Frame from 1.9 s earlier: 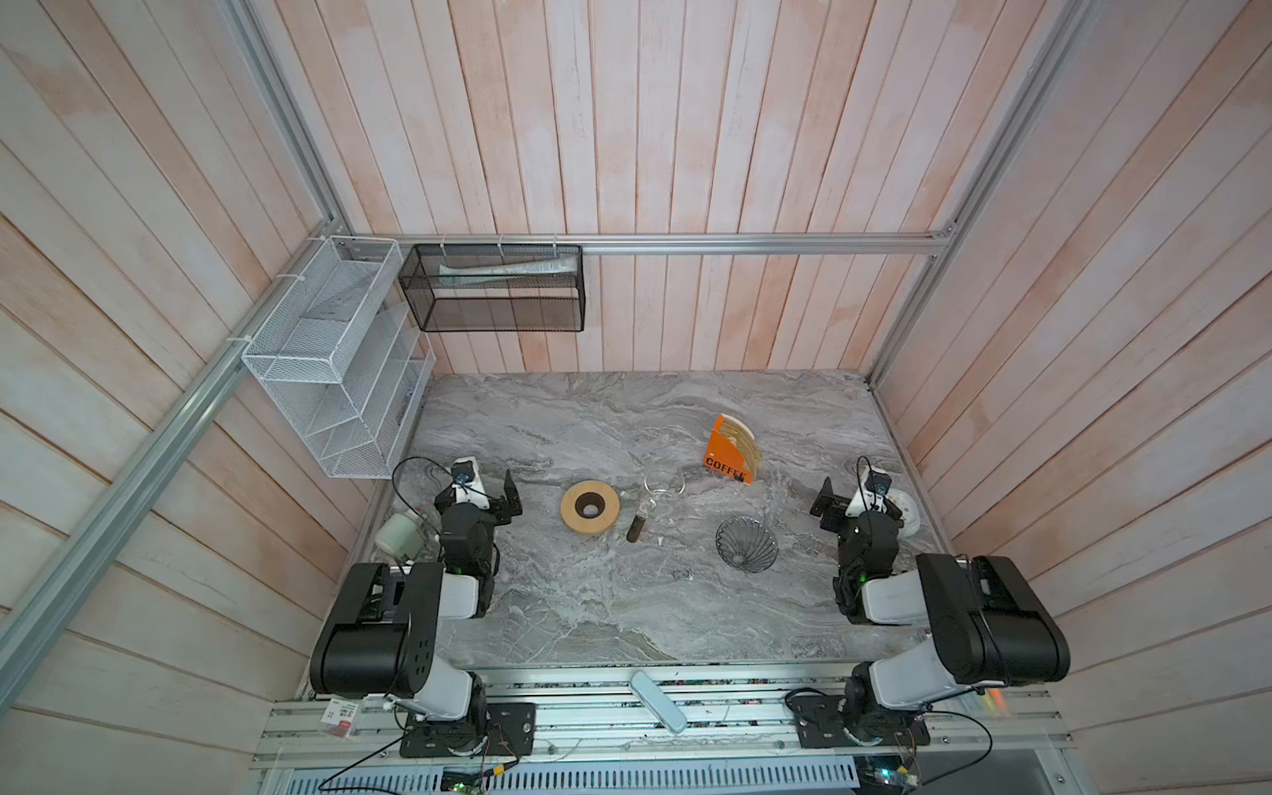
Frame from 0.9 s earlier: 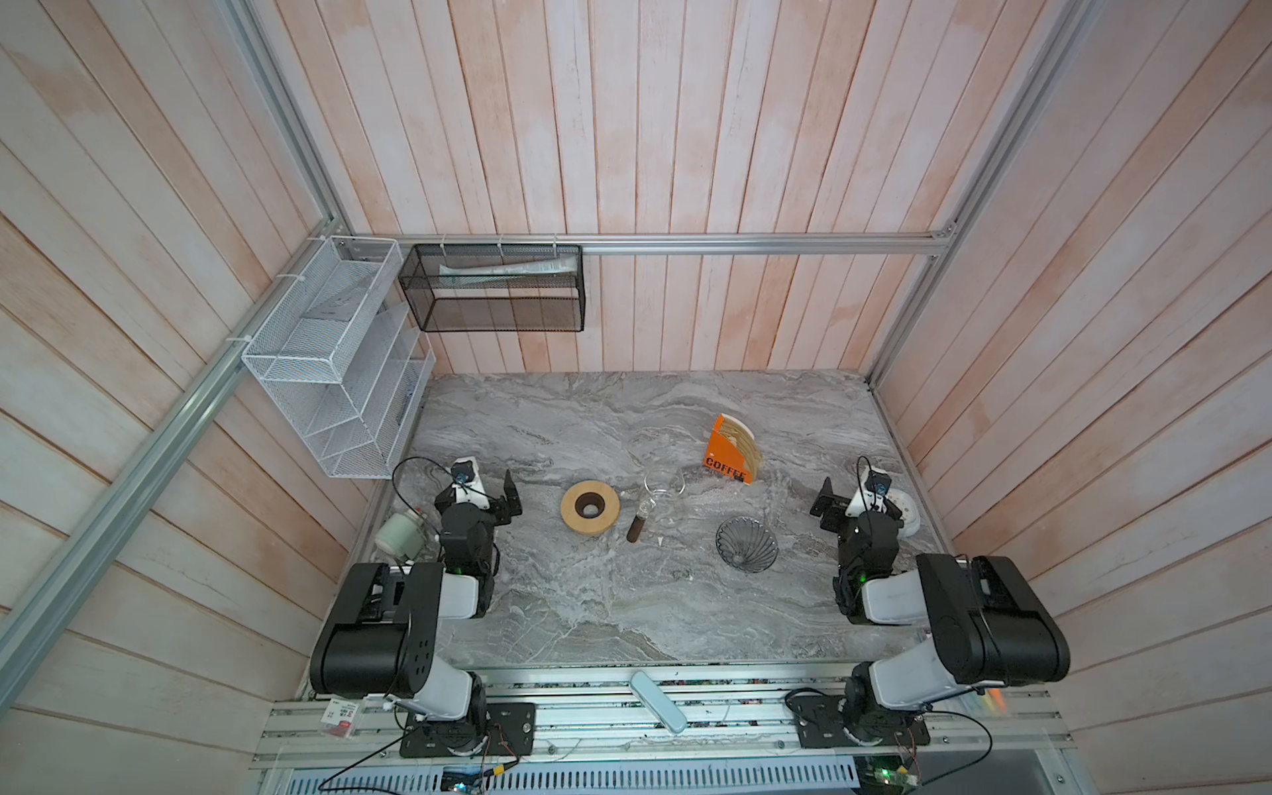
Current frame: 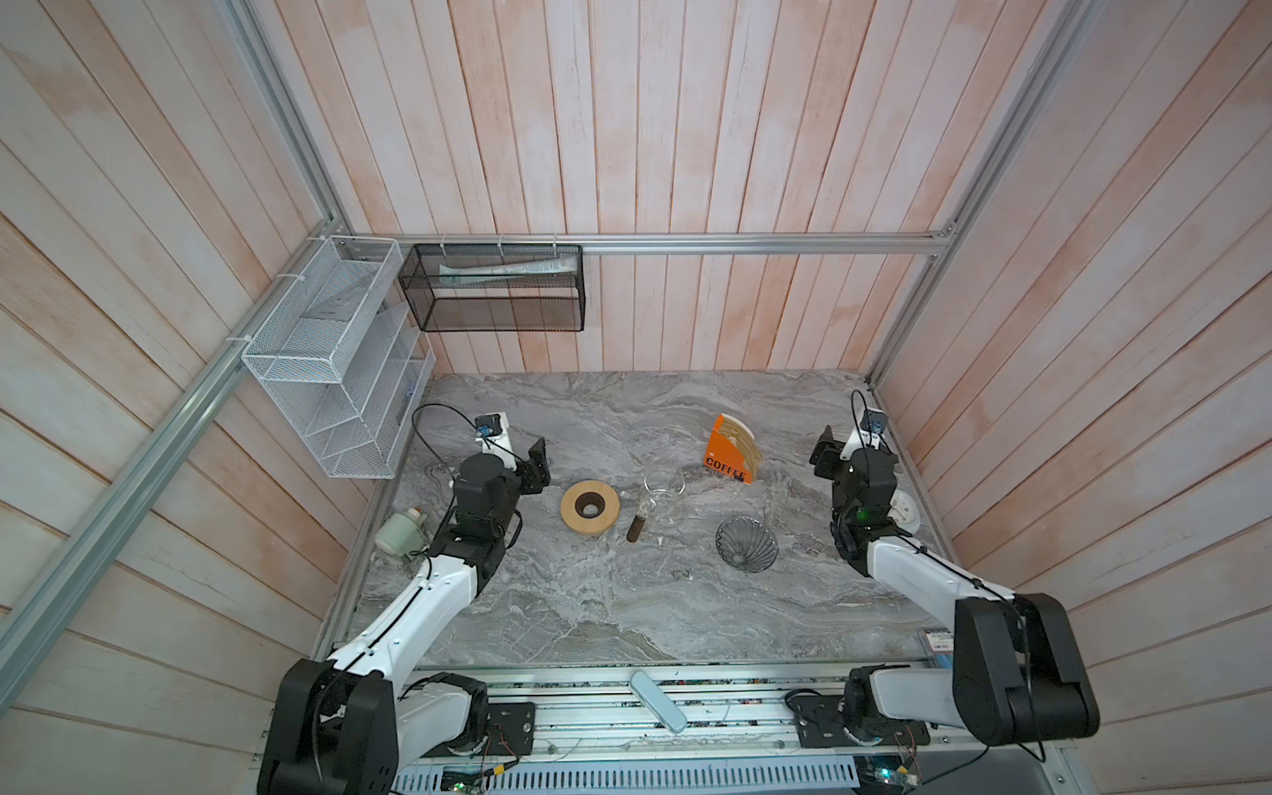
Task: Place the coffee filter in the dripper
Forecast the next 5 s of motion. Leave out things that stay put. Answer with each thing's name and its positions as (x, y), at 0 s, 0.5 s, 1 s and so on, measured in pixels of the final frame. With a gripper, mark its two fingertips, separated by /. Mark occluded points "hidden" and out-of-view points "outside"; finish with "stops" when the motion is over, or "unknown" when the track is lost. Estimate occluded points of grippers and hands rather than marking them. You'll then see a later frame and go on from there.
clear glass carafe: (658, 507) (658, 507) (658, 507) (658, 507) (658, 507) (658, 507) (658, 505) (655, 511) (645, 538) (638, 561) (630, 573)
robot's left gripper: (505, 445)/(543, 441) (582, 482)/(609, 487) (613, 518)/(636, 524) (638, 515)/(656, 521) (642, 511)/(655, 515) (642, 512)/(658, 518) (645, 513)/(653, 517) (647, 528)/(655, 532) (635, 561)/(643, 566) (634, 587)/(642, 592) (621, 592)/(630, 596)
robot's right gripper: (829, 427)/(868, 436) (774, 452)/(810, 456) (757, 471)/(792, 474) (755, 473)/(788, 476) stops

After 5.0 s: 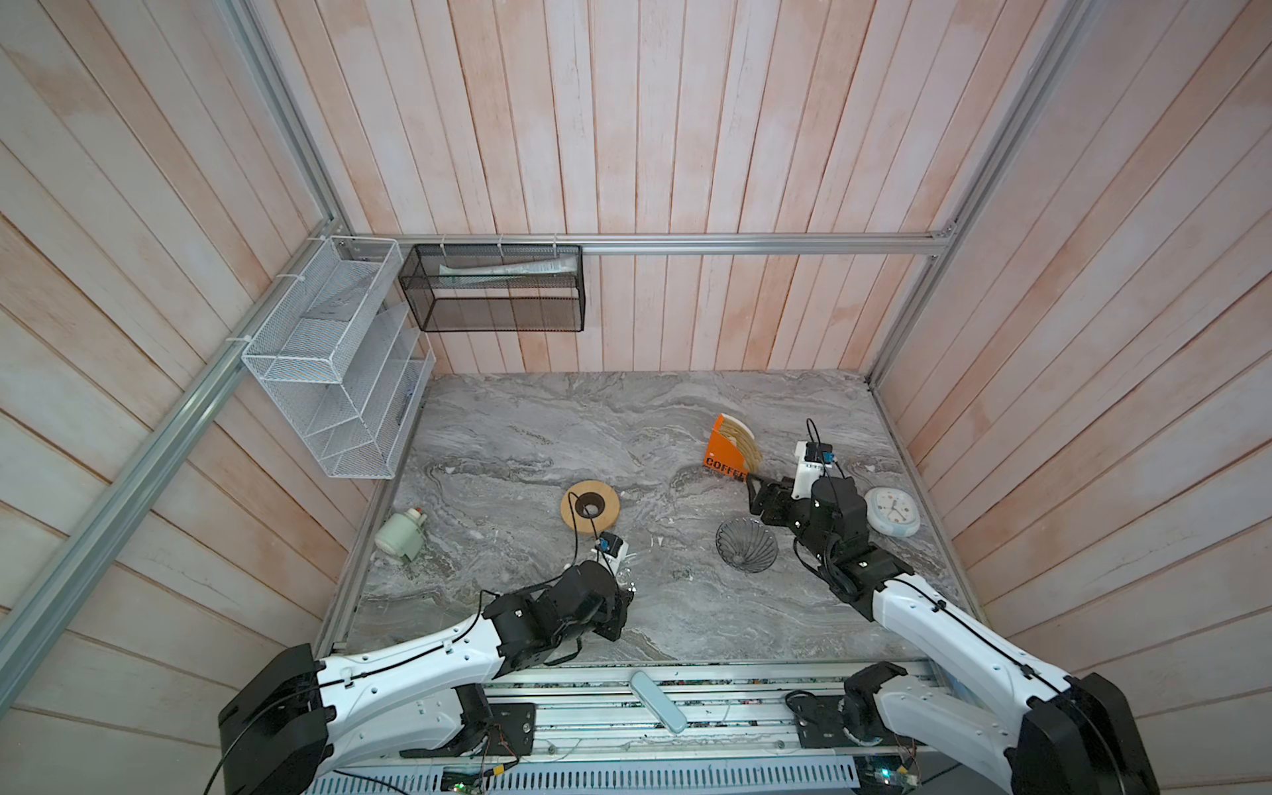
robot's left gripper: (621, 592)/(631, 596) (617, 597)/(627, 601) (599, 596)/(622, 604) (574, 598)/(600, 603) (568, 583)/(595, 586) (573, 564)/(602, 565) (546, 489)/(576, 481) (559, 499)/(585, 493) (561, 519)/(588, 514) (559, 516)/(584, 511) (561, 507)/(585, 502)
robot's right gripper: (749, 475)/(780, 478) (747, 475)/(778, 479) (747, 476)/(778, 480) (746, 476)/(777, 480) (745, 477)/(775, 480) (743, 477)/(774, 481) (739, 445)/(769, 447) (731, 448)/(761, 450) stops

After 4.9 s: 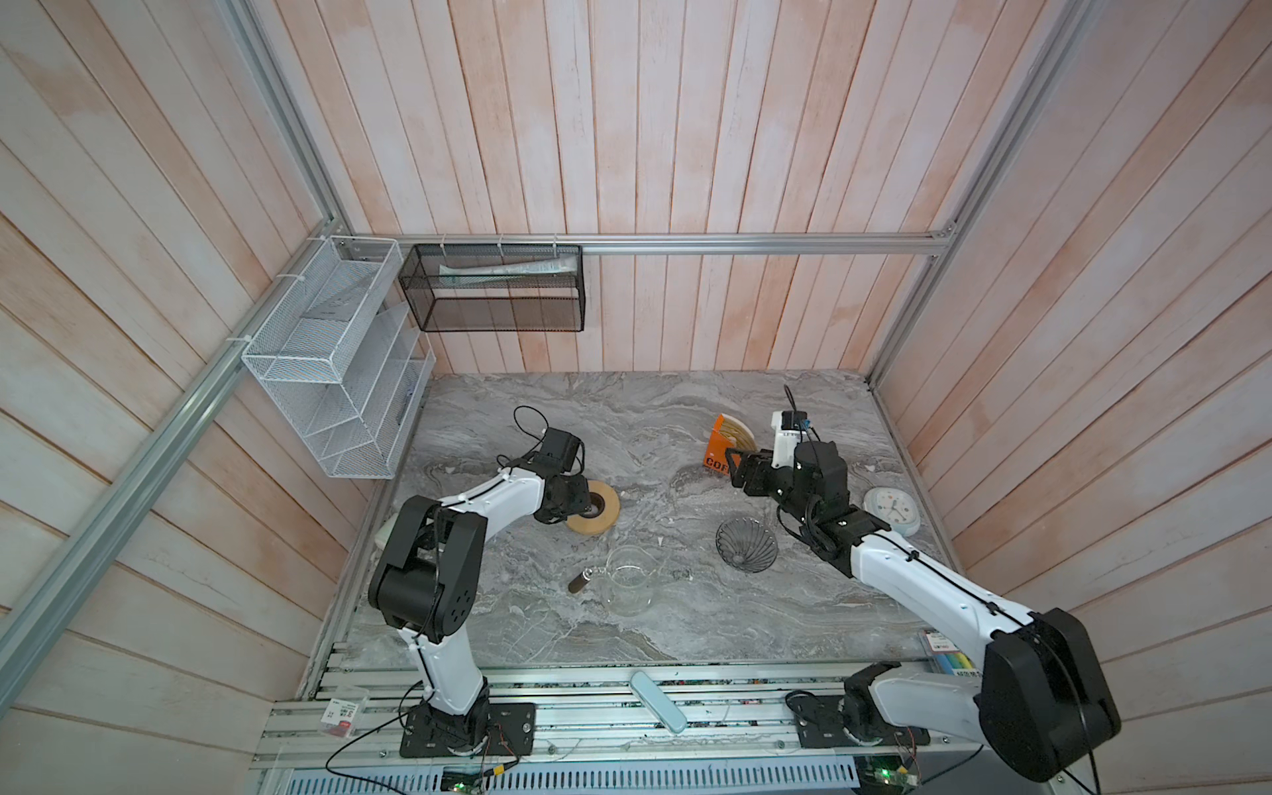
wooden ring holder: (588, 507) (588, 507) (588, 506) (588, 504) (588, 479) (612, 507) (630, 538) (635, 559) stops
robot's left gripper: (561, 507)/(586, 502) (560, 509)/(583, 505) (562, 510)/(580, 507) (562, 510)/(580, 507) (561, 482)/(579, 480) (576, 493)/(597, 494) (598, 533)/(619, 537) (603, 555)/(624, 561) stops
robot's right gripper: (728, 450)/(758, 451) (726, 454)/(756, 453) (718, 462)/(747, 460) (718, 466)/(747, 462) (714, 478)/(743, 473) (718, 488)/(748, 481) stops

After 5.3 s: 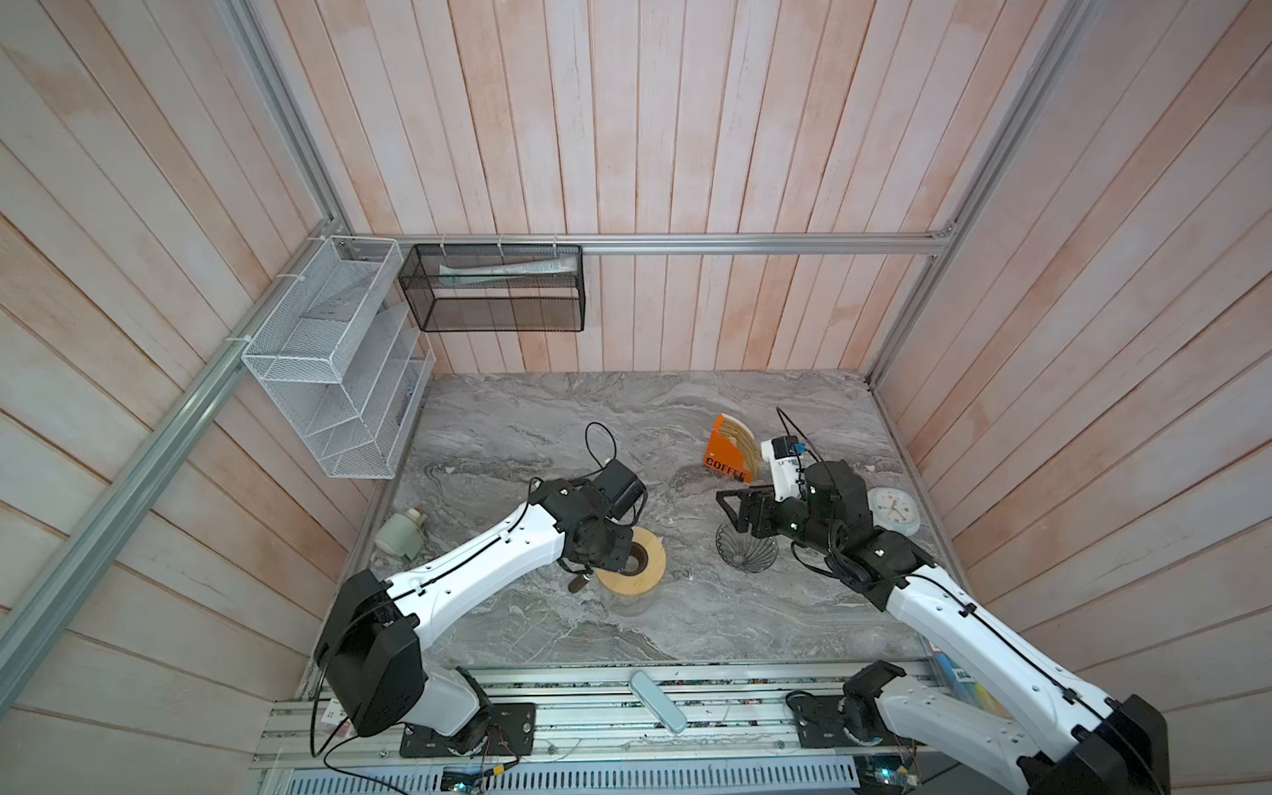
ribbed glass dripper: (745, 545) (745, 545) (745, 545) (745, 545) (745, 545) (745, 545) (745, 545) (737, 539) (737, 517) (686, 491) (658, 510)
robot's left gripper: (597, 552)/(620, 557) (597, 554)/(621, 560) (593, 547)/(628, 555) (588, 500)/(622, 502) (614, 454)/(644, 451) (618, 464)/(646, 460) (618, 465)/(645, 461) (617, 471)/(644, 467) (610, 484)/(637, 483) (609, 503)/(632, 502) (596, 520)/(616, 520)
robot's right gripper: (718, 495)/(746, 491) (718, 495)/(746, 491) (718, 495)/(746, 490) (724, 495)/(753, 492) (751, 515)/(781, 520) (758, 541)/(780, 547) (764, 539)/(775, 543) (760, 533)/(762, 534) (761, 510)/(762, 510) (712, 481)/(713, 481) (676, 503)/(677, 503)

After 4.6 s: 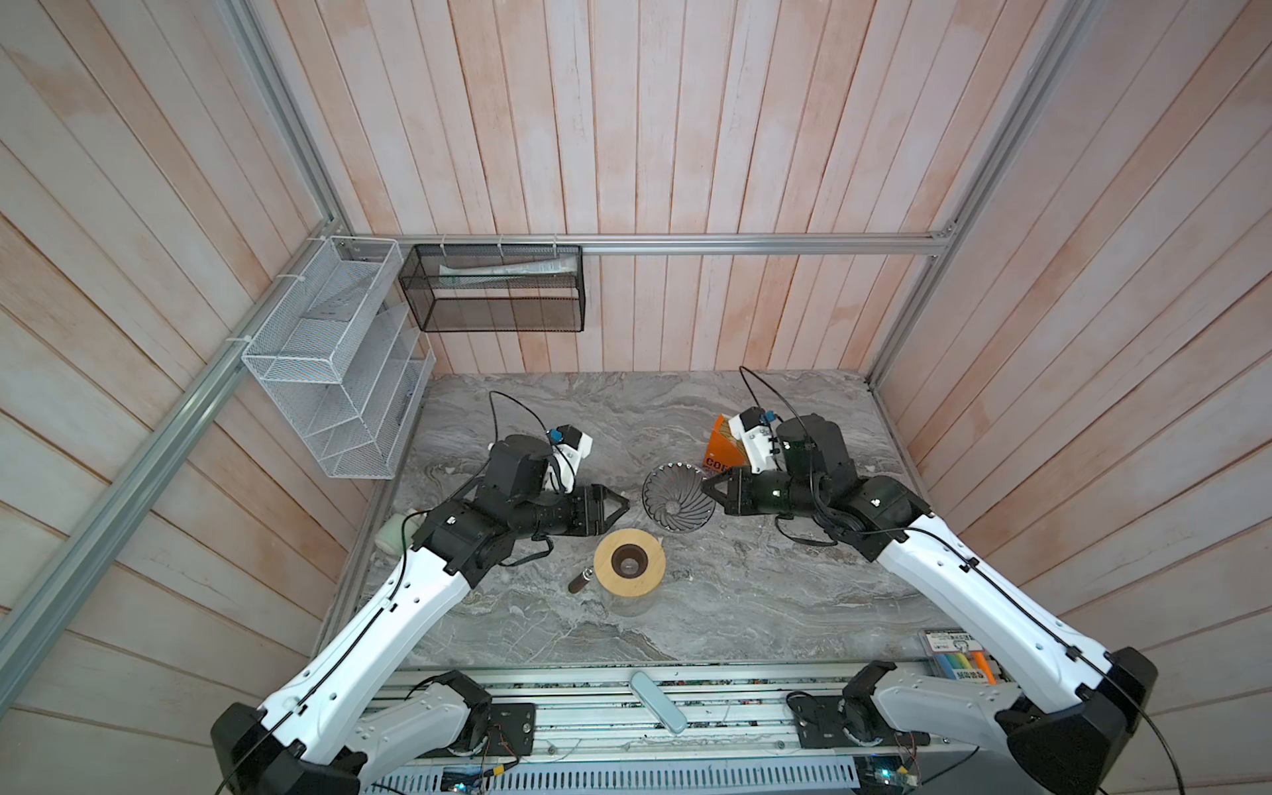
ribbed glass dripper: (678, 497) (653, 513) (640, 527) (637, 536) (634, 540) stops
robot's left gripper: (605, 506)/(628, 506) (596, 523)/(616, 524) (605, 532)/(618, 532) (608, 539)/(613, 539) (607, 539)/(610, 539) (598, 545)/(614, 544) (598, 545)/(616, 545) (601, 544)/(610, 544) stops
robot's right gripper: (702, 487)/(703, 487) (672, 507)/(673, 507) (661, 514)/(662, 514) (659, 525)/(660, 525) stops

